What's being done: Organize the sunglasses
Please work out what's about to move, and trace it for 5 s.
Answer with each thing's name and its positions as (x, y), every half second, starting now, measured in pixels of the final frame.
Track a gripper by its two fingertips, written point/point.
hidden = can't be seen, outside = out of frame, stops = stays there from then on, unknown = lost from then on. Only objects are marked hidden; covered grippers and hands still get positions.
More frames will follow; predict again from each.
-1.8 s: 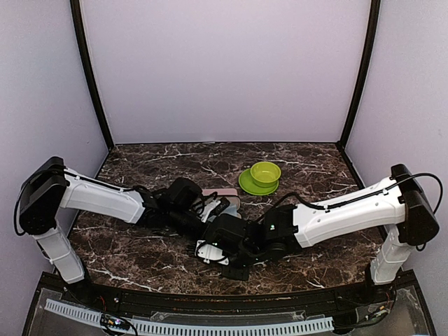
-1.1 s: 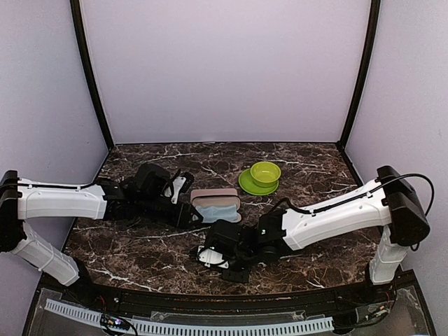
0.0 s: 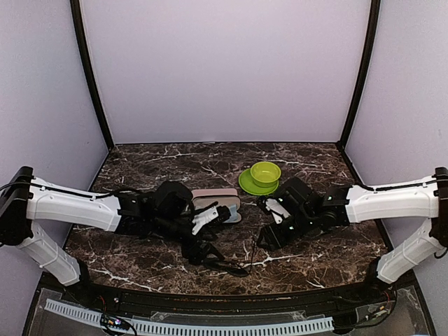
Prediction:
robot's left gripper: (217, 239)/(223, 260) (222, 249)/(224, 272) (221, 253)/(222, 272) (223, 259)/(224, 272) (224, 260)/(224, 269) (224, 260)/(225, 269) (224, 261)/(224, 270) (224, 261)/(225, 271) (224, 251)/(226, 265) (221, 251)/(223, 267) (221, 248)/(224, 265)
robot's right gripper: (258, 245)/(271, 237) (251, 252)/(261, 250) (249, 254)/(257, 253) (249, 253)/(256, 251) (246, 251)/(252, 250) (244, 254)/(249, 253) (241, 250)/(252, 248) (237, 252)/(246, 250) (235, 248)/(243, 247) (238, 247)/(246, 246) (236, 246)/(241, 246)

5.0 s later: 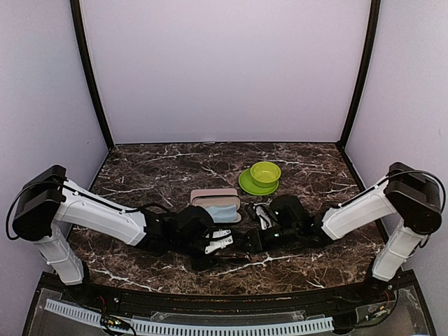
dark sunglasses: (226, 260) (225, 258) (225, 258) (225, 257) (225, 257) (225, 257) (225, 255) (223, 253) (220, 234) (216, 215) (216, 214)
robot's left gripper: (220, 248)/(224, 265) (219, 245)/(223, 261) (217, 241)/(222, 259) (220, 238)/(223, 265) (231, 236)/(230, 261) (227, 246)/(225, 266) (227, 247)/(226, 261) (226, 250)/(225, 259) (224, 232)/(224, 240) (217, 207)/(217, 214) (216, 210)/(216, 216)
robot's right gripper: (236, 246)/(241, 246) (231, 247)/(234, 246) (234, 248)/(237, 247) (242, 237)/(245, 236) (249, 240)/(252, 239) (251, 239)/(254, 238) (251, 239)/(253, 239) (251, 240)/(254, 240) (254, 234)/(257, 234) (257, 230)/(260, 229) (257, 230)/(259, 229)

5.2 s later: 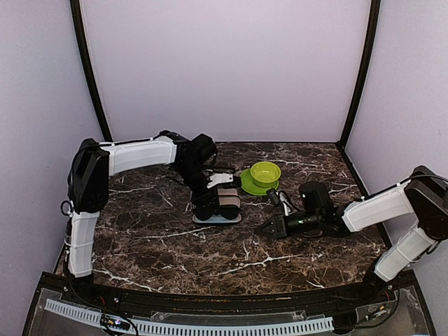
robot's left gripper: (218, 208)/(218, 214) (217, 210)/(217, 216) (218, 211)/(217, 216) (218, 211)/(218, 217) (219, 212)/(219, 220) (218, 209)/(219, 220) (218, 205)/(219, 217) (217, 212)/(218, 224) (217, 214)/(219, 226) stops
robot's right gripper: (256, 231)/(258, 231) (256, 232)/(258, 232) (256, 232)/(258, 232) (256, 234)/(258, 234) (256, 234)/(258, 234) (256, 234)/(258, 234) (256, 234)/(258, 234) (250, 221)/(253, 221) (242, 222)/(246, 222) (238, 226)/(242, 226) (237, 225)/(241, 226)

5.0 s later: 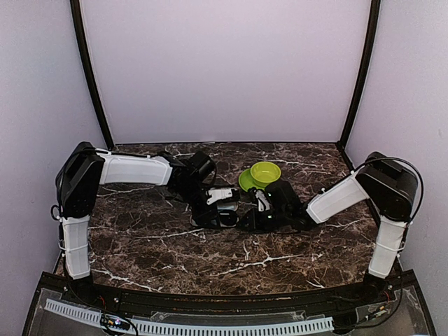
robot's left gripper: (217, 215)/(219, 228) (215, 214)/(218, 228) (211, 213)/(214, 227) (212, 207)/(216, 224) (212, 202)/(217, 219) (213, 201)/(217, 219) (213, 204)/(217, 221) (210, 209)/(215, 226) (212, 204)/(217, 222) (193, 205)/(203, 220) (180, 206)/(198, 211)

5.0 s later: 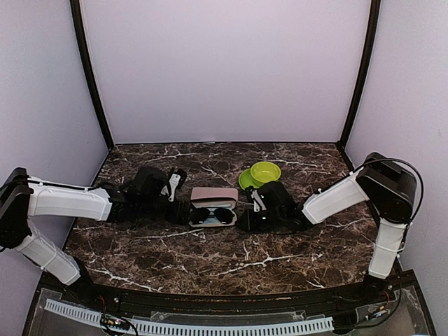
robot's left gripper: (180, 206)/(198, 212) (183, 211)/(201, 213) (188, 211)/(206, 214) (190, 211)/(208, 214) (190, 212)/(208, 215) (187, 210)/(206, 213) (184, 205)/(203, 208) (186, 182)/(204, 188) (204, 182)/(218, 188) (213, 192)/(220, 195) (216, 195)/(221, 197)

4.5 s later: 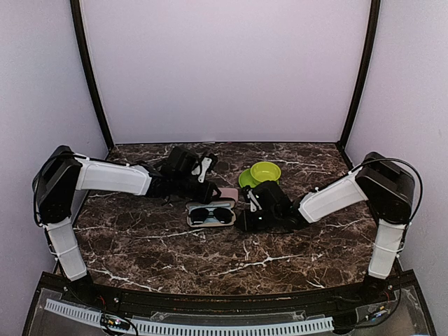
black glasses case with light lining: (211, 213) (211, 215) (211, 216) (210, 217) (209, 217) (207, 217) (206, 217) (210, 217) (215, 216) (224, 218) (231, 219)
robot's left gripper: (213, 192)/(220, 195) (216, 195)/(221, 197) (217, 202)/(222, 204) (216, 206)/(222, 208) (212, 230)/(218, 233) (206, 215)/(220, 223) (181, 198)/(199, 202) (177, 213)/(193, 213) (184, 215)/(192, 215) (206, 218)/(214, 218) (179, 193)/(199, 195)
robot's right gripper: (235, 224)/(238, 224) (235, 224)/(238, 224) (235, 224)/(238, 224) (234, 224)/(238, 224) (233, 224)/(237, 224) (237, 226)/(242, 225) (236, 216)/(250, 214) (223, 219)/(235, 218) (224, 219)/(232, 219) (246, 221)/(255, 221) (267, 192)/(286, 191)

